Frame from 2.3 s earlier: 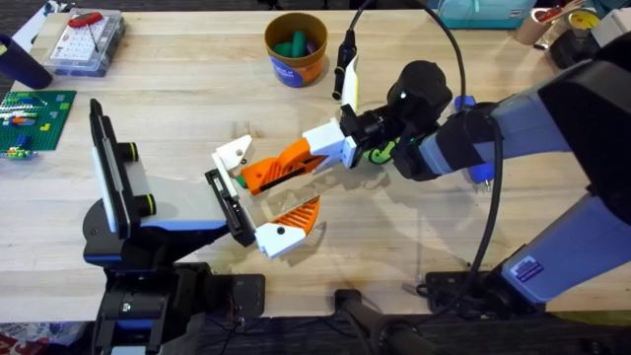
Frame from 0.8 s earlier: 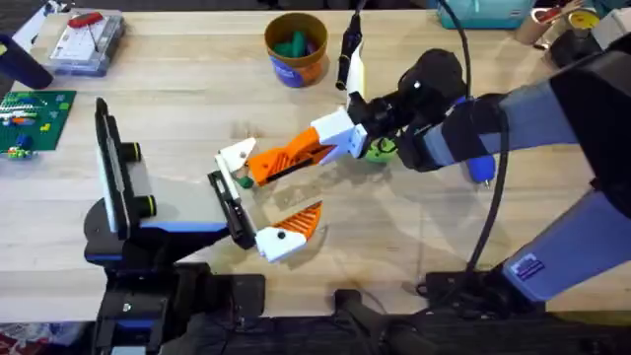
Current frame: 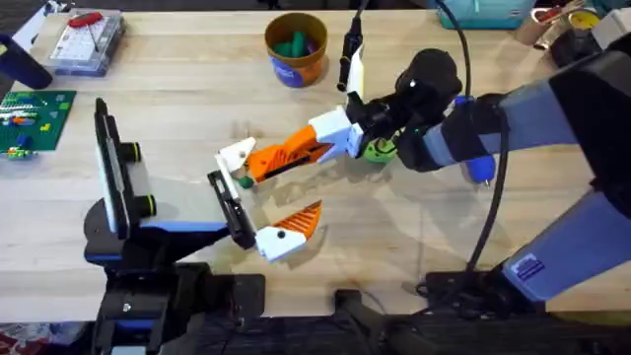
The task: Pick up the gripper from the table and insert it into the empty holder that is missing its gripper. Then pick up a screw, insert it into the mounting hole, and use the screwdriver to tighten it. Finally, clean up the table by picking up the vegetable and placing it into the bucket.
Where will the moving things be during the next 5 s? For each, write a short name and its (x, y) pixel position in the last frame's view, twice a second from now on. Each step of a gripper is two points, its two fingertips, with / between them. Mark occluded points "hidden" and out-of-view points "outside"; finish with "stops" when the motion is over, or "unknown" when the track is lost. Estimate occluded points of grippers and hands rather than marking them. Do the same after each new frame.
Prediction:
left gripper: (321, 200)/(292, 149) (317, 190)/(283, 141) (315, 187)/(280, 139) (315, 187)/(280, 139) (316, 190)/(281, 141) stops
right gripper: (280, 152)/(289, 163) (274, 149)/(282, 161) (268, 146)/(277, 158) (267, 145)/(276, 157) (267, 143)/(276, 156) (268, 144)/(277, 157) (271, 149)/(279, 161) (268, 147)/(277, 160) (267, 147)/(276, 159) (268, 148)/(277, 161) (271, 150)/(279, 163)

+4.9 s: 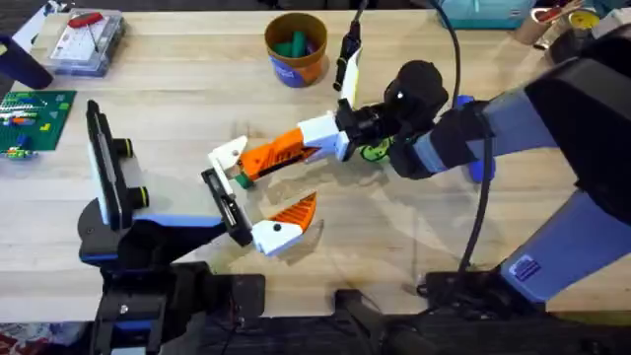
orange gripper finger: (266, 161) (268, 162) (269, 162) (269, 162) (260, 180) (264, 180) (267, 179) (268, 172) (269, 166) (269, 166) (273, 170)
left gripper: (317, 192)/(283, 143) (317, 195)/(285, 145) (317, 196)/(286, 146) (317, 195)/(286, 146) (320, 204)/(292, 200) (322, 209)/(296, 198) (323, 212)/(300, 194) (323, 213)/(300, 181) (323, 214)/(300, 169) (323, 214)/(300, 169) (327, 223)/(304, 170)
right gripper: (270, 150)/(278, 163) (272, 151)/(281, 163) (273, 152)/(282, 164) (272, 151)/(281, 164) (265, 175)/(276, 186) (267, 175)/(278, 186) (268, 173)/(278, 184) (265, 165)/(276, 177) (262, 158)/(273, 171) (262, 158)/(273, 171) (259, 143)/(276, 167)

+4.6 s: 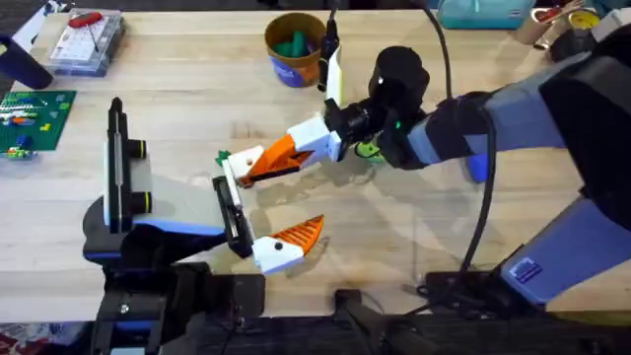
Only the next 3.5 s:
left gripper: (323, 214)/(300, 169) (327, 226)/(305, 171) stops
right gripper: (262, 158)/(273, 171) (258, 139)/(277, 166) (299, 123)/(317, 148) (340, 106)/(356, 129) (392, 89)/(423, 96) (423, 89)/(470, 80) (409, 115)/(457, 106) (395, 141)/(443, 132)

